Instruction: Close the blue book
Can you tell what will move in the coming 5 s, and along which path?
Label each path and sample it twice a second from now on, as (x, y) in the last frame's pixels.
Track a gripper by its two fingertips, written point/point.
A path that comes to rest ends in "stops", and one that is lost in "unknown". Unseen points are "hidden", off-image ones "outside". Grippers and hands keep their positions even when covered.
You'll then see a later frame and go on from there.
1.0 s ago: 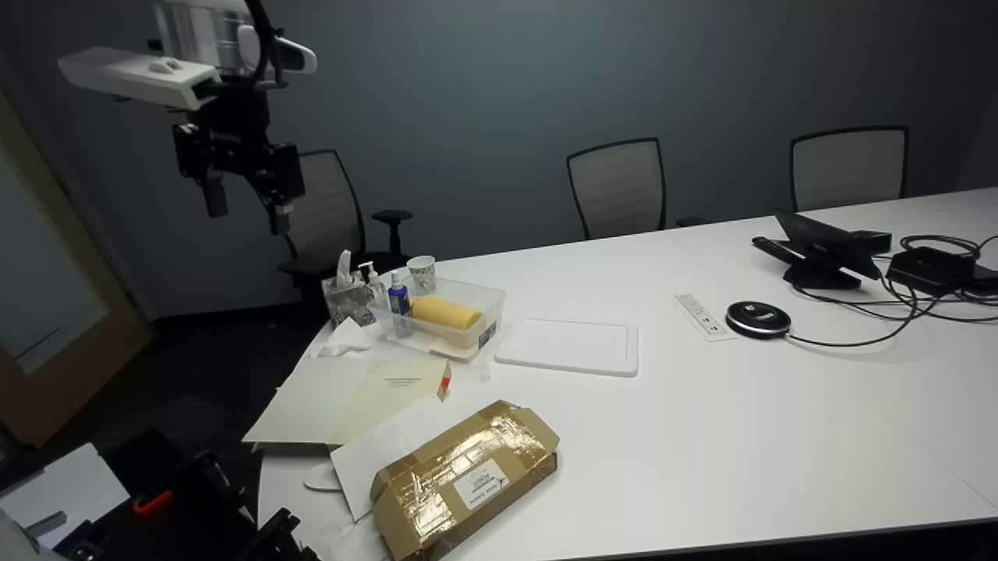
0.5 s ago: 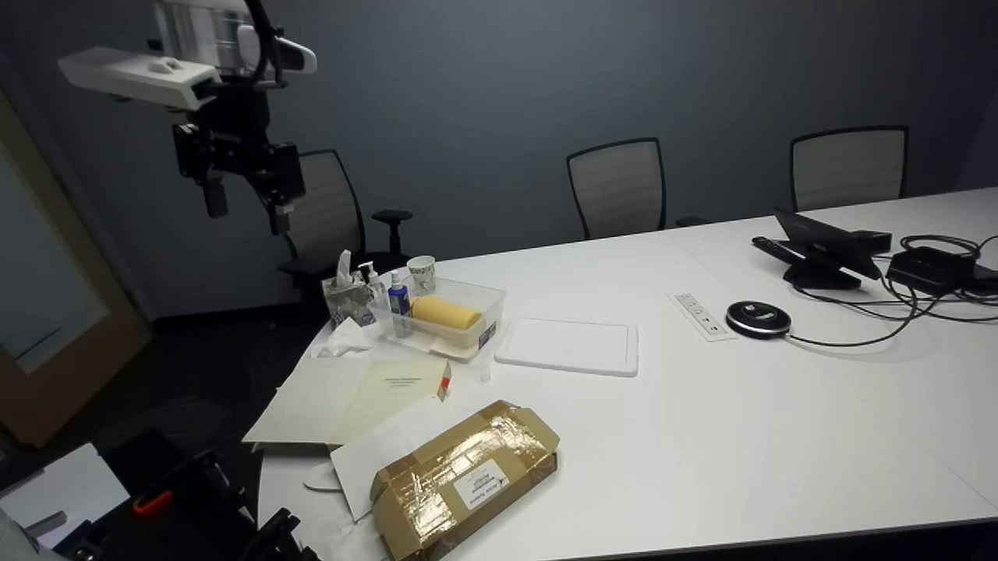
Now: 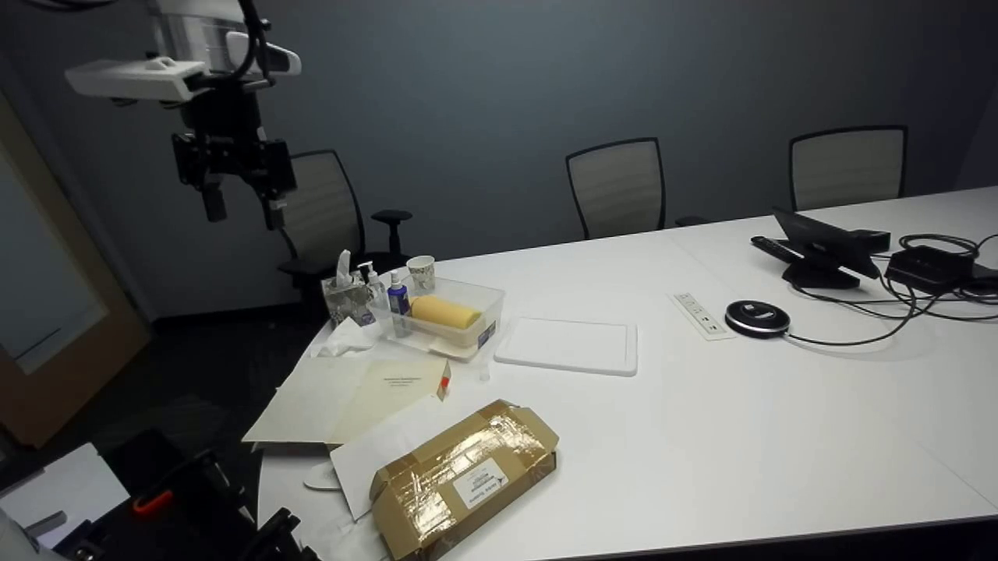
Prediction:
gripper: (278, 227)/(224, 219) (263, 226)/(218, 237) (289, 281)/(250, 295) (299, 311)/(261, 332) (294, 318)/(257, 339) (291, 331)/(254, 351) (275, 364)/(241, 385) (281, 381)/(251, 402) (303, 383)/(276, 404) (309, 380)/(284, 403) (309, 366)/(285, 389)

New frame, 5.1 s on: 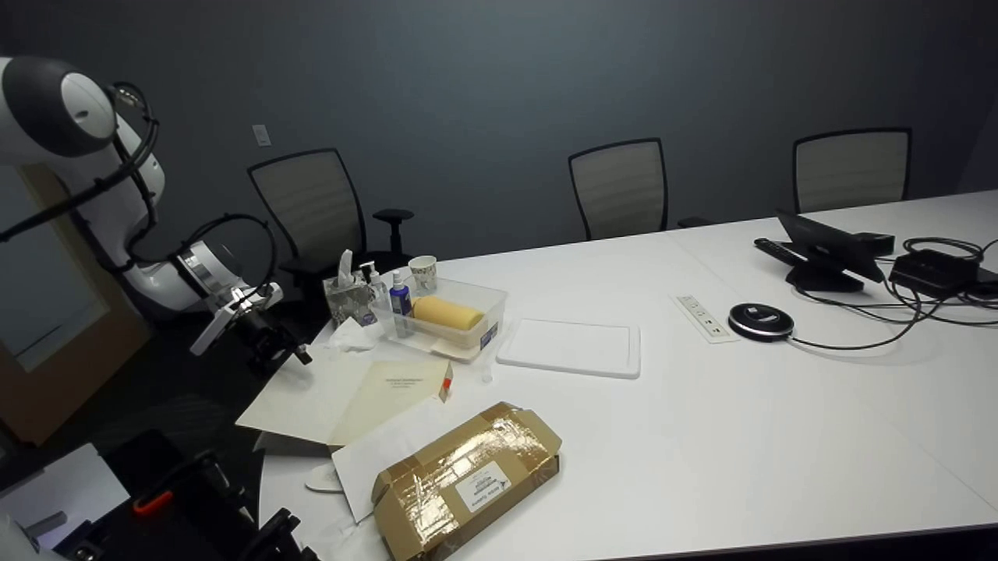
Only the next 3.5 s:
blue book: (343, 394) (344, 390) (350, 388) (365, 389) (379, 396) (390, 402) stops
gripper: (309, 362)/(286, 385) (310, 350)/(289, 375) (324, 346)/(304, 373) (351, 337)/(331, 367) (371, 346)/(350, 377) (367, 357)/(345, 387) (347, 331)/(323, 357) (338, 308)/(308, 325)

